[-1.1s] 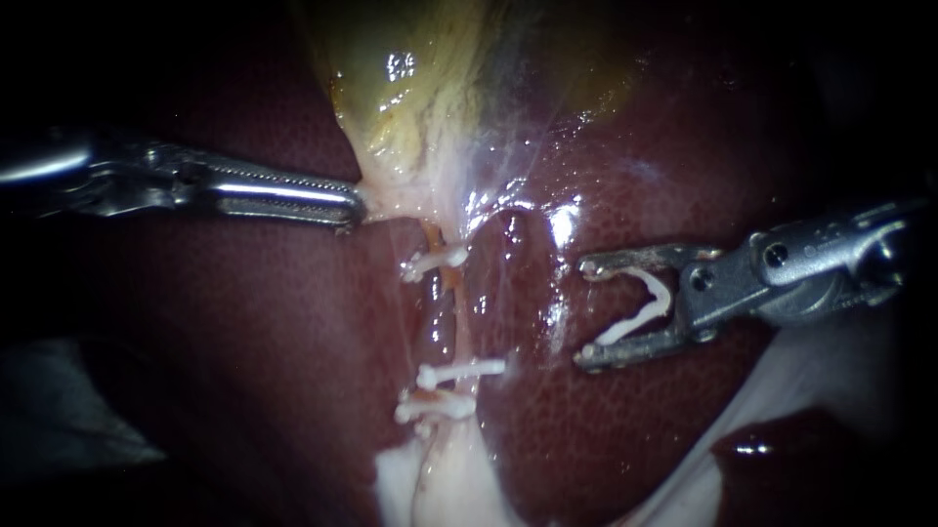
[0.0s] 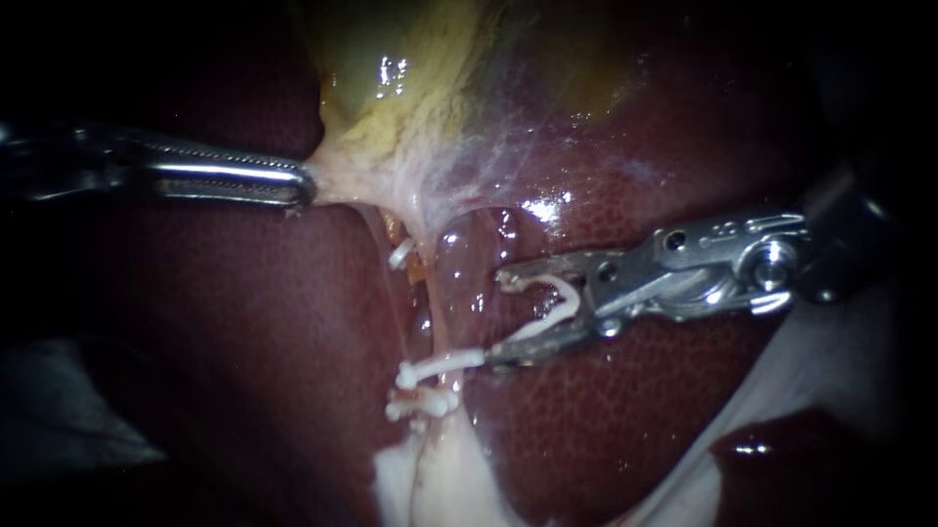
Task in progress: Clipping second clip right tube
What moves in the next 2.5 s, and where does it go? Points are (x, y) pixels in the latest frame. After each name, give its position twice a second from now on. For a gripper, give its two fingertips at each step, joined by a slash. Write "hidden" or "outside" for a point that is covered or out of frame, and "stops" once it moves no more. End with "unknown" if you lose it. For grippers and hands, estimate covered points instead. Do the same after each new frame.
white surgical clip: (544, 309) (490, 317) (451, 341) (437, 359) (433, 366) (431, 372)
right gripper: (498, 278)/(488, 357) (448, 296)/(433, 362) (405, 327)/(397, 385) (387, 347)/(386, 399) (381, 358)/(384, 400) (380, 372)/(383, 394)

